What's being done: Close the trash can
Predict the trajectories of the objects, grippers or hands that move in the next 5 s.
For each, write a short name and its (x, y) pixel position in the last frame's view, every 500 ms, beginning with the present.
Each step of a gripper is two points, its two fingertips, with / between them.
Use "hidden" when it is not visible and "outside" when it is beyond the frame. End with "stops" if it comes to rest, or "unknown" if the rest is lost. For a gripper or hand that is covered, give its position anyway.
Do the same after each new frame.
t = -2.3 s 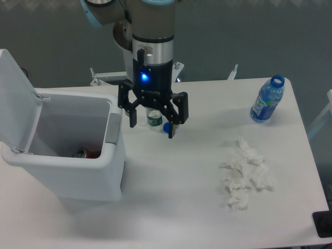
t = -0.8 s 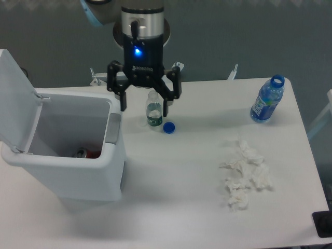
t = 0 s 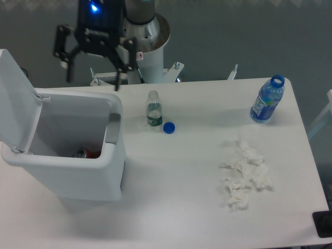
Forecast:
white trash can lid: (15, 102) (15, 102) (15, 102) (15, 102) (15, 102) (15, 102) (15, 102) (15, 102) (18, 102) (27, 104) (38, 109)
gripper: (112, 89)/(68, 80) (73, 60)/(27, 45) (25, 37)/outside outside outside outside outside outside outside (8, 80)/outside (36, 87)/outside

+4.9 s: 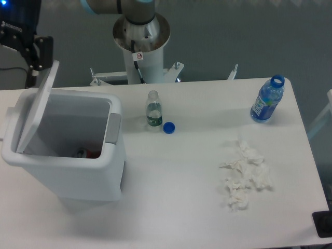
white trash can lid: (35, 107) (47, 115) (53, 119) (57, 122) (59, 123) (60, 125) stops
gripper: (31, 86)/outside (59, 95)/(19, 85) (78, 102)/(37, 94) (82, 111)/(42, 103) (83, 120)/(46, 111) (89, 125)/(52, 116) (99, 126)/(62, 118) (99, 126)/(62, 118) (100, 128)/(63, 120) stops

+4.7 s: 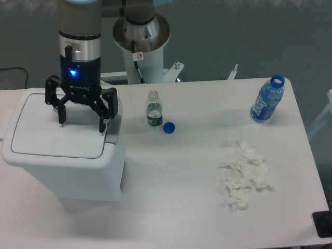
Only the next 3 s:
gripper: (100, 130)/(64, 122) (101, 132)/(65, 123) (102, 130)/(65, 122) (122, 123)/(83, 118) (176, 123)/(137, 120) (233, 113)/(199, 105) (268, 93)/(238, 81)

